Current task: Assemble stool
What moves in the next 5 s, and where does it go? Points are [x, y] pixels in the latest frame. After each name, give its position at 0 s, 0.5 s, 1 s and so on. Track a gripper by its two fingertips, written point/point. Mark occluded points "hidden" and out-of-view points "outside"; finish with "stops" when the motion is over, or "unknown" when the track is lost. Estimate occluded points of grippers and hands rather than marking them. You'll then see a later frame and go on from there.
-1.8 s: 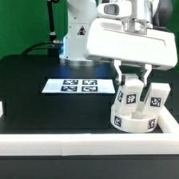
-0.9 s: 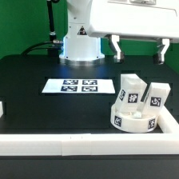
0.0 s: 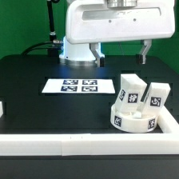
white stool leg: [131, 97] [131, 97] [131, 97] [131, 97] [131, 97] [131, 97] [132, 100] [132, 101] [133, 101] stops
white stool leg: [129, 91] [129, 91] [129, 91] [129, 91] [129, 91] [129, 91] [125, 93] [124, 93] [123, 94] stops
gripper: [103, 66]/[136, 64] [111, 69]/[140, 65] [113, 71]/[129, 66] [124, 73]/[121, 68] [133, 83]/[128, 76] [133, 88]/[128, 80] [123, 84]/[122, 82] [121, 82]/[121, 82] [126, 85]/[121, 82] [130, 91]/[121, 82] [140, 95]/[129, 85]

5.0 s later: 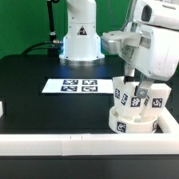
white stool leg: [133, 101] [133, 102] [133, 102] [132, 103] [132, 104] [131, 105] [134, 104] [138, 104] [142, 104] [147, 104] [147, 104]
white stool leg: [156, 102] [155, 102] [155, 102] [155, 102] [155, 102] [157, 103] [158, 101] [153, 99] [146, 97] [139, 96] [138, 95]
white stool leg: [123, 94] [122, 95] [121, 95] [121, 96] [121, 96] [123, 96] [120, 98] [120, 100] [121, 102] [121, 104] [121, 104]
round white stool seat: [133, 121] [133, 122] [133, 122] [133, 122] [133, 122] [135, 122] [137, 122] stops
gripper: [140, 95]/[129, 85] [134, 94]/[128, 88] [131, 93]/[129, 88] [126, 92]/[135, 90] [124, 91]/[139, 91] [124, 91]/[142, 93] [131, 91]/[146, 94] [139, 92]/[146, 96] [154, 92]/[151, 96] [158, 89]/[152, 97] [154, 77]/[165, 82]

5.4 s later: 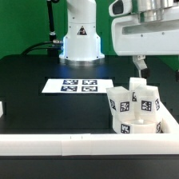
white stool leg: [147, 104] [147, 104] [147, 104] [147, 104] [147, 104] [144, 104] [139, 104] [141, 105] [154, 105] [160, 106] [159, 107]
white stool leg: [138, 95] [138, 95] [138, 95] [138, 95] [138, 95] [137, 96] [136, 97] [136, 96] [138, 96] [135, 98] [136, 97]
white stool leg: [121, 104] [121, 104] [121, 104] [121, 104] [121, 104] [117, 103] [112, 102] [112, 102] [123, 107] [126, 109] [123, 107]
round white stool seat: [137, 123] [137, 123] [137, 123] [137, 123] [137, 123] [134, 122] [129, 122] [129, 122] [138, 124] stops
gripper: [149, 78]/[177, 80] [145, 80]/outside [143, 86]/[174, 81] [142, 87]/[163, 81] [148, 94]/[168, 87] [145, 97]/[161, 91] [136, 97]/[148, 93] [134, 96]/[150, 94] [145, 95]/[163, 95] [152, 94]/[165, 96] [155, 93]/[161, 97]

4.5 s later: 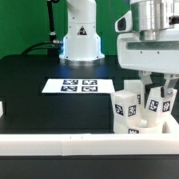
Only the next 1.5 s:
white stool leg: [135, 98] [136, 97] [138, 97] [140, 97]
white stool leg: [126, 109] [123, 107] [121, 106] [120, 104]
gripper: [152, 94]/[165, 96] [155, 93]/[161, 97] [158, 95]/[151, 98] [158, 82]/[144, 87]

